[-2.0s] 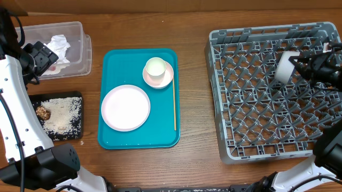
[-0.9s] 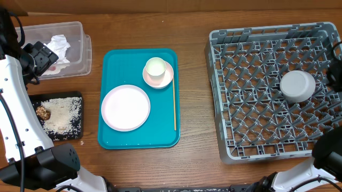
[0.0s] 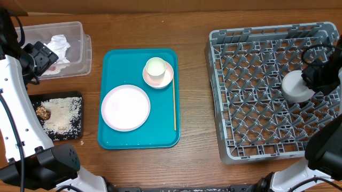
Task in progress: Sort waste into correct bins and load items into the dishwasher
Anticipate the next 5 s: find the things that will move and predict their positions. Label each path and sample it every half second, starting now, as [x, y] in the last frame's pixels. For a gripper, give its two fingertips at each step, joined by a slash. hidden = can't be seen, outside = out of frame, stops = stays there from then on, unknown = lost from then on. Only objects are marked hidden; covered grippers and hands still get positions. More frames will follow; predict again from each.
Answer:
white cup: [156, 69] [156, 69] [156, 69] [156, 69] [156, 69] hidden hidden hidden [157, 70] hidden [290, 62]
robot's right gripper: [305, 83]/[306, 85] [316, 89]/[316, 89] [301, 77]/[301, 77] [302, 85]/[302, 85] [304, 70]/[305, 70] [178, 42]/[195, 43] [137, 71]/[155, 65] [145, 74]/[154, 71] [148, 73]/[148, 73] [200, 40]/[200, 40] [294, 53]/[294, 53]

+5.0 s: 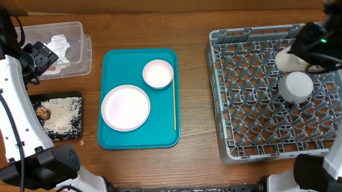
white cup: [291, 60] [272, 82] [260, 94] [256, 98] [255, 101] [258, 100] [265, 105] [265, 108] stops
robot's right gripper: [293, 51]/[293, 51] [270, 78]/[271, 78] [265, 92]/[265, 92] [266, 90]/[266, 90] [264, 95]/[264, 95] [270, 95]/[270, 95] [287, 111]/[288, 112] [282, 93]/[282, 93] [263, 98]/[263, 98] [268, 103]/[268, 103] [284, 104]/[284, 104]

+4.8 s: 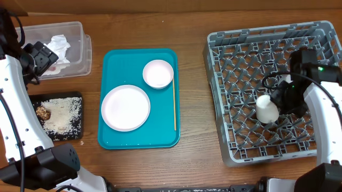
small pink bowl: [158, 74] [158, 74] [158, 74] [158, 74] [158, 74] [158, 74] [158, 74] [173, 68] [211, 52] [249, 37] [246, 50]
robot's right gripper: [282, 109]/[282, 109] [274, 97]/[274, 97] [275, 109]/[275, 109] [276, 92]/[277, 92] [192, 63]/[209, 64] [145, 69]/[163, 63] [140, 84]/[155, 77] [148, 81]/[149, 81] [150, 70]/[150, 70] [244, 21]/[244, 21] [248, 41]/[248, 41]

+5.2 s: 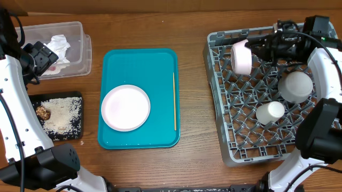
small pink bowl: [241, 58] [250, 65] [262, 73] [264, 79] stops
robot's right gripper: [245, 47]/[245, 47] [263, 49]/[263, 49] [276, 57]/[277, 61] [303, 53]/[306, 57] [266, 81]/[266, 82] [274, 74]/[274, 74] [275, 75]/[275, 75] [267, 79]/[267, 79] [272, 74]/[272, 74] [257, 56]/[261, 58] [171, 84]/[188, 84]

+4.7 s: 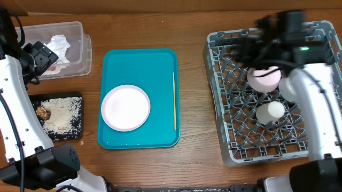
wooden chopstick: [174, 101] [174, 101] [174, 101] [170, 103] [194, 68] [207, 65] [215, 71] [223, 78] stops
pink plate: [126, 108] [126, 108] [126, 108] [126, 108] [126, 108] [126, 108] [126, 108] [126, 108] [126, 108] [143, 96] [187, 67]
robot's right gripper: [221, 56]/[234, 60] [160, 99]/[177, 98] [164, 104]/[178, 103] [168, 105]/[170, 105] [186, 67]/[187, 67] [233, 61]/[233, 61] [222, 71]/[232, 72] [170, 74]/[180, 75] [150, 107]/[161, 108] [149, 109]/[158, 109] [159, 109]/[159, 109]

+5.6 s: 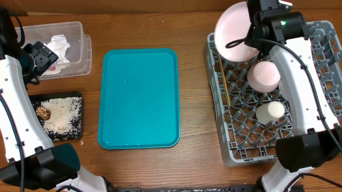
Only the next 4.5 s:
pink plate: [239, 31] [248, 44] [244, 51] stops
robot's right gripper: [267, 43]/[267, 43] [277, 50]/[277, 50] [255, 53]/[270, 55] [251, 62]/[271, 69] [240, 105]/[273, 113] [235, 113]/[269, 121] [234, 112]/[268, 120] [234, 110]/[268, 118] [245, 103]/[278, 114] [257, 105]/[284, 111]

